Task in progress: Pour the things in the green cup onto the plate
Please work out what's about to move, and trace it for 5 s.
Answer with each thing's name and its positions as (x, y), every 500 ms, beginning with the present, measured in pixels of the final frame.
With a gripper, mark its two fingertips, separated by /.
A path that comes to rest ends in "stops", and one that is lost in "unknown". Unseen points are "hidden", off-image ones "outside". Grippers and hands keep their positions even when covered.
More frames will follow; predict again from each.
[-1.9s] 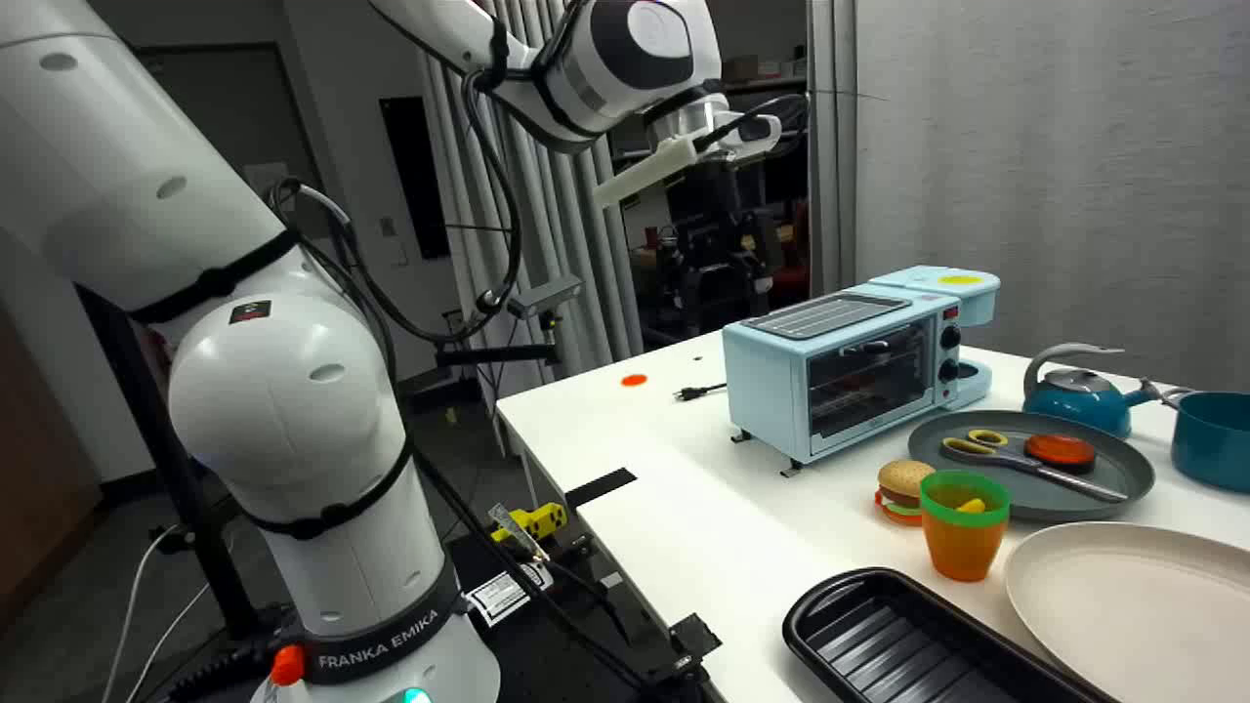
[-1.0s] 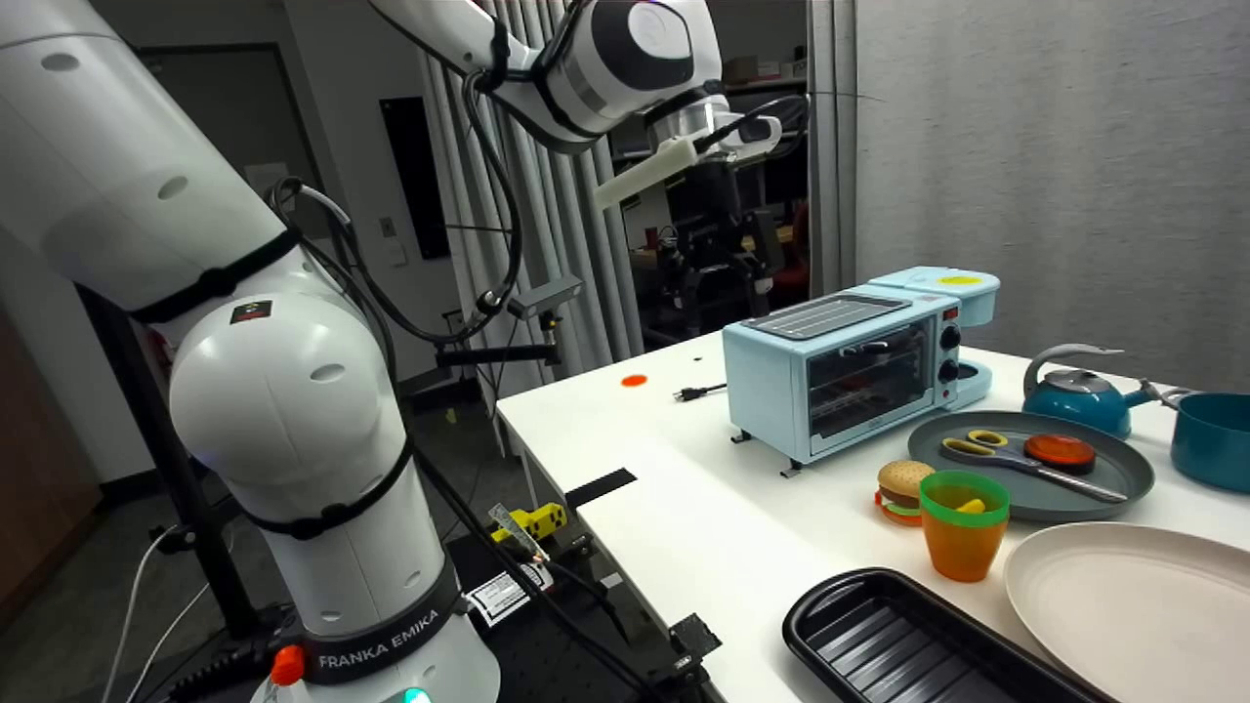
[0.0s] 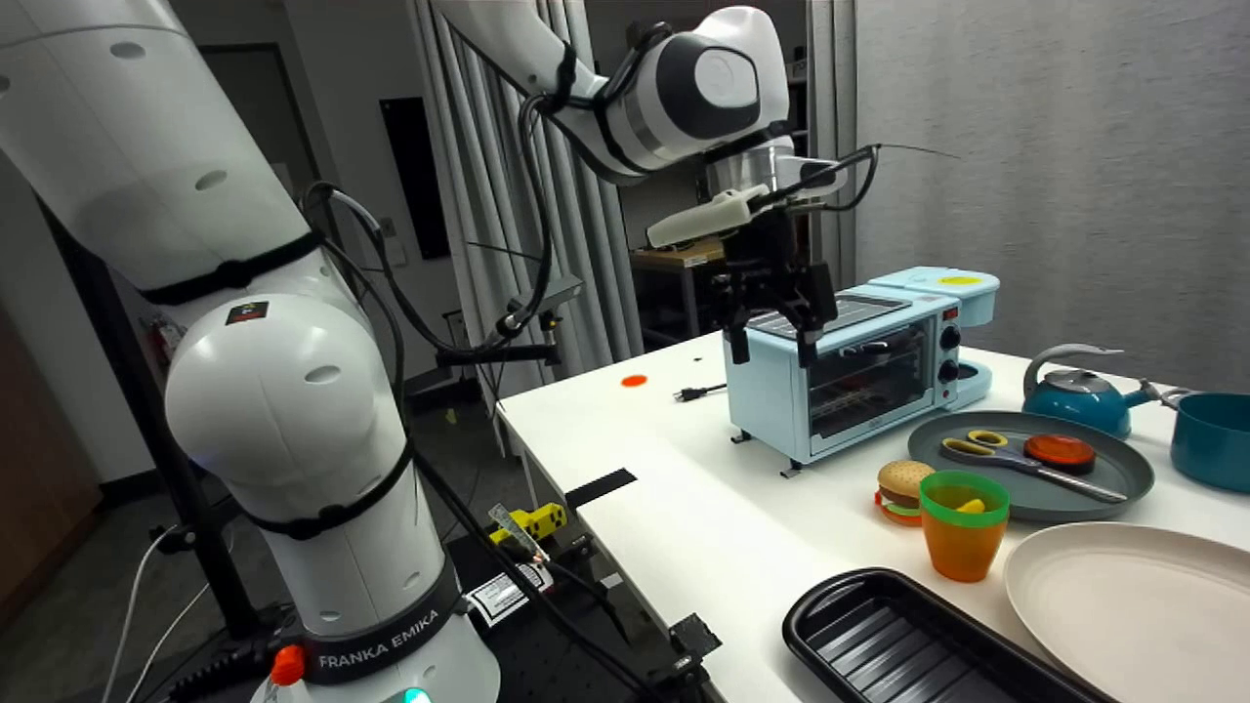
gripper: (807, 362)/(745, 360) (844, 405)/(786, 393) (842, 449)/(795, 427) (867, 486)/(823, 455) (902, 503)/(858, 468) (939, 505)/(894, 470) (950, 511)/(905, 476) (953, 518)/(908, 482) (963, 516)/(916, 482) (955, 535)/(911, 500) (979, 530)/(933, 497)

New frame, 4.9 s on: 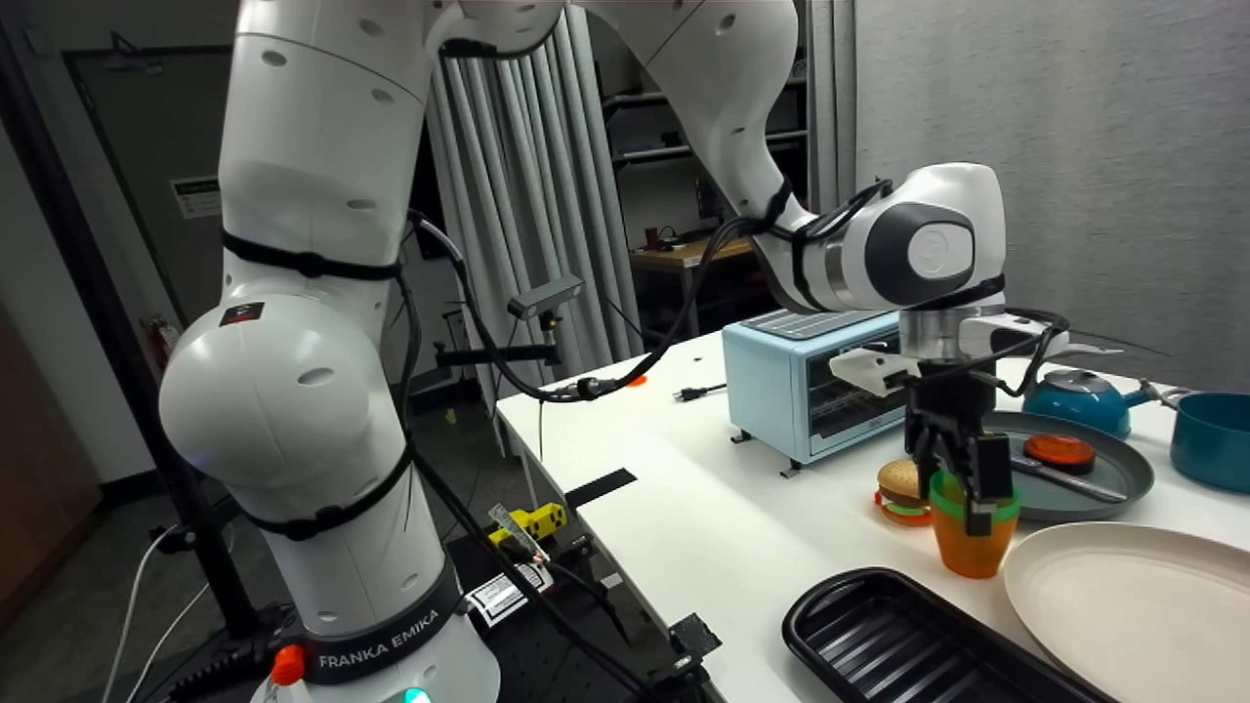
green cup nested in orange cup: (973, 519) (974, 519) (963, 497) (966, 465) (992, 468) (1024, 467) (1068, 451) (1064, 432) (1060, 412) (1058, 393) (1072, 375)
yellow toy fry: hidden hidden hidden hidden hidden (1022, 464) (1074, 449) (1072, 434) (1069, 420) (1067, 405) (1083, 393)
gripper: (975, 531)/(930, 498) (974, 524)/(936, 497) (962, 510)/(926, 483) (965, 467)/(930, 436) (975, 491)/(944, 444) (1031, 498)/(1000, 441) (1072, 482)/(1042, 424) (1035, 490)/(1027, 429) (1020, 459)/(1033, 397) (1029, 433)/(1058, 369) (1042, 420)/(1080, 354)

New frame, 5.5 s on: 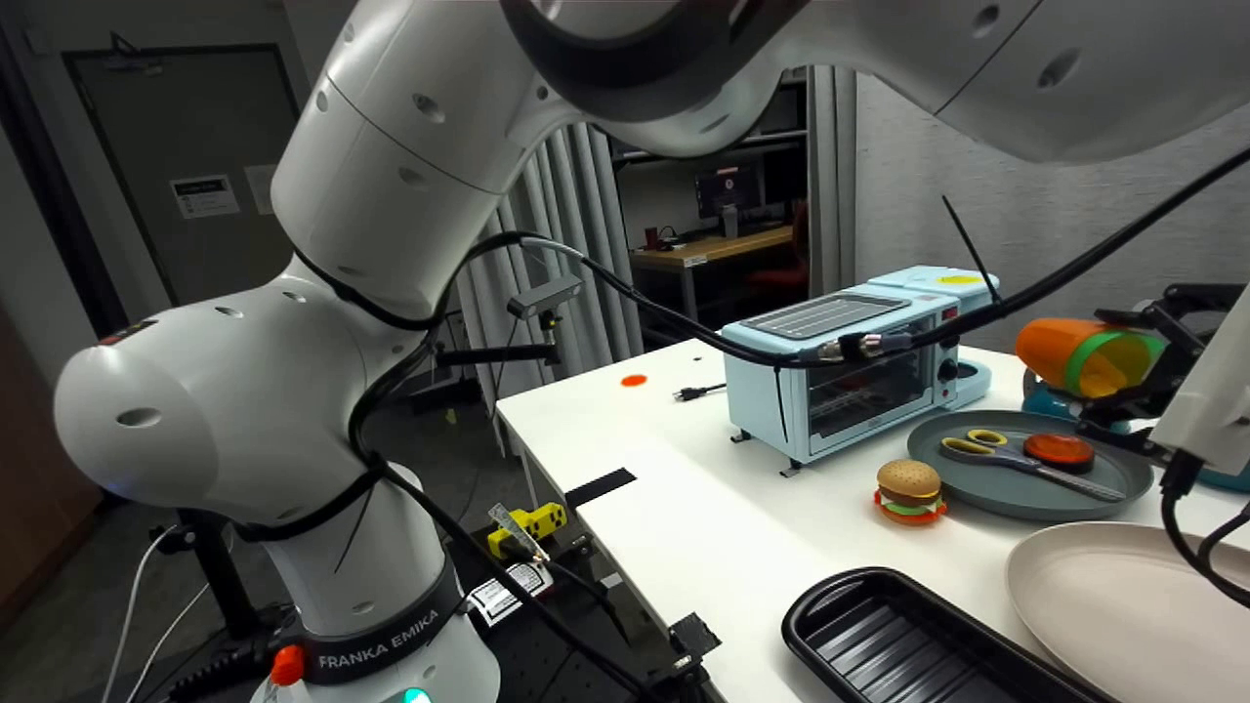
green cup nested in orange cup: (1086, 357) (1087, 342) (1090, 340) (1093, 333) (1095, 323) (1100, 313) (1100, 310) (1095, 314) (1089, 318) (1079, 356) (1068, 400)
yellow toy fry: (1098, 381) (1121, 446) (1141, 553) (1128, 593) (1113, 594) (1113, 594) (1116, 596) (1121, 600) stops
yellow toy fry: hidden (1103, 371) (1127, 516) (1126, 623) (1115, 639) stops
yellow toy fry: hidden (1139, 521) (1130, 613) (1123, 666) stops
yellow toy fry: hidden hidden (1234, 660) (1240, 673) (1244, 683) stops
yellow toy fry: hidden (1096, 373) (1097, 375) (1102, 371) (1108, 362) (1117, 355) hidden hidden hidden hidden hidden
gripper: (1048, 397)/(1092, 330) (1046, 381)/(1092, 311) (1048, 384)/(1091, 313) (1052, 384)/(1093, 312) (1050, 369)/(1092, 294) (1060, 357)/(1107, 282) (1063, 354)/(1111, 278) (1055, 346)/(1101, 270) (1051, 366)/(1092, 289) (1043, 407)/(1064, 330) (1060, 457)/(1056, 380)

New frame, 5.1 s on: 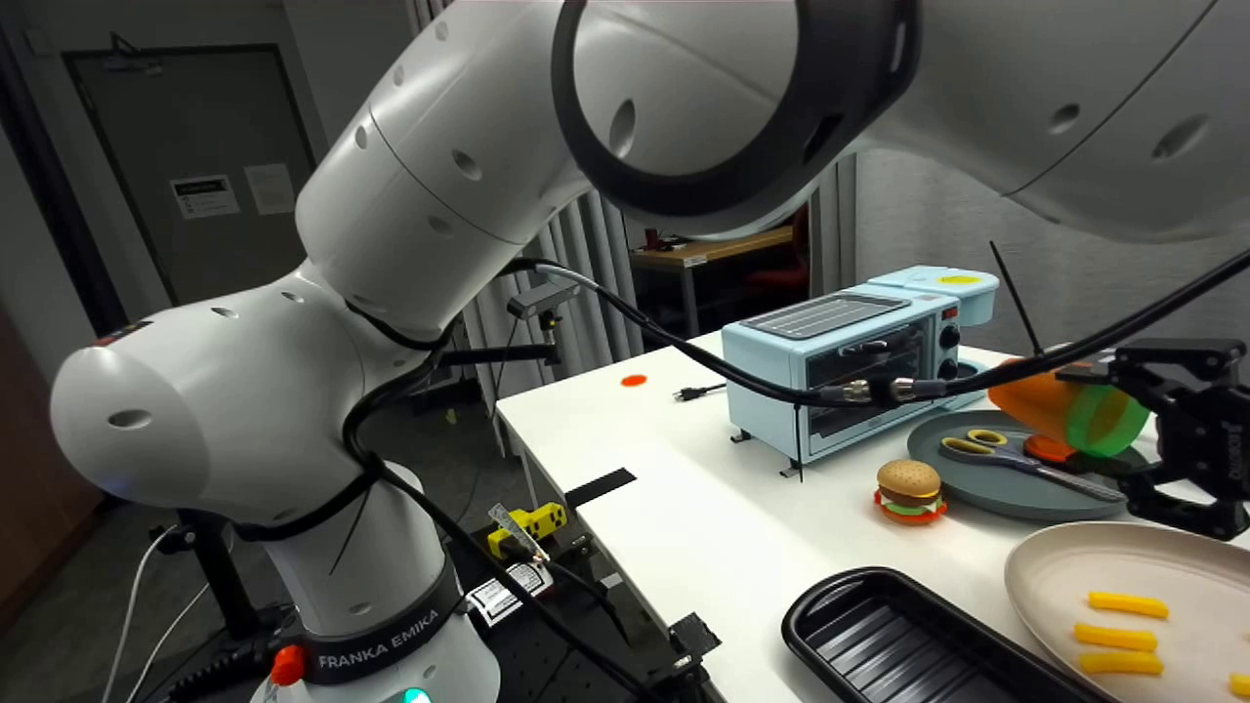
green cup nested in orange cup: (1066, 406) (1079, 445) (1097, 469) (1124, 488) (1151, 504) (1181, 521) (1210, 539) (1229, 554) (1243, 562) stops
yellow toy fry: (1127, 605) (1127, 605) (1127, 605) (1127, 605) (1127, 605) (1127, 605) (1127, 604) (1122, 595) (1123, 583) (1138, 577) (1156, 576)
yellow toy fry: (1115, 639) (1115, 639) (1115, 639) (1115, 639) (1115, 639) (1115, 639) (1114, 636) (1101, 622) (1094, 603) (1107, 595) (1123, 594)
yellow toy fry: (1121, 664) (1121, 664) (1121, 664) (1121, 664) (1121, 664) (1121, 664) (1119, 661) (1101, 644) (1090, 620) (1105, 612) (1125, 617)
yellow toy fry: (1244, 683) (1244, 683) (1244, 683) (1244, 683) (1244, 683) (1244, 683) (1243, 683) (1232, 679) (1227, 663) (1235, 654) (1244, 658)
gripper: (1064, 463)/(1056, 387) (1090, 502)/(1063, 429) (1118, 528)/(1076, 458) (1146, 547)/(1093, 480) (1183, 561)/(1117, 497) (1218, 577)/(1141, 515) outside/(1173, 536) outside/(1190, 553) outside/(1216, 561) outside outside

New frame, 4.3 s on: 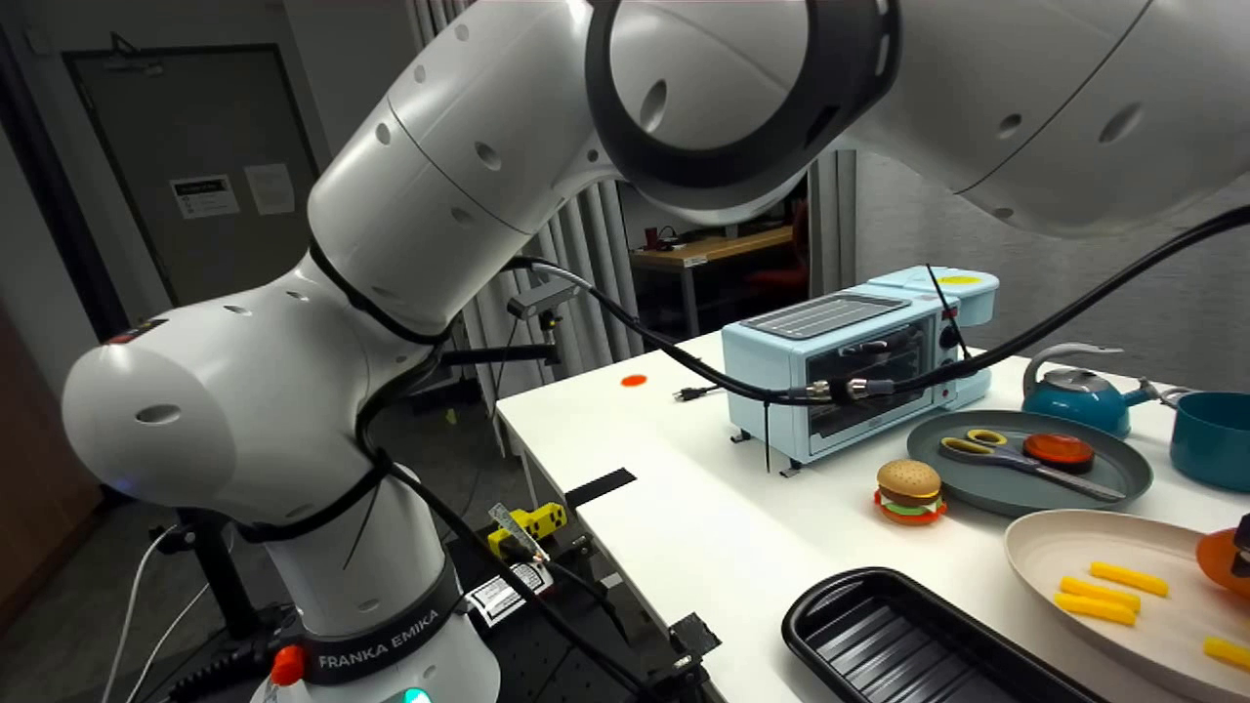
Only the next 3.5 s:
green cup nested in orange cup: (1248, 564) (1248, 563) (1246, 569) (1239, 577) (1229, 583) (1236, 581) hidden hidden
yellow toy fry: (1129, 578) (1148, 577) (1156, 583) (1156, 588) (1150, 587) stops
yellow toy fry: (1100, 596) (1116, 594) (1123, 603) stops
yellow toy fry: (1096, 609) (1116, 615) (1126, 626) stops
yellow toy fry: (1231, 652) (1240, 656) (1245, 664) stops
gripper: outside/(1239, 576) outside outside outside outside/(1159, 171) (1050, 173)/(967, 171) (1013, 219)/(946, 210) (1013, 217)/(946, 208)

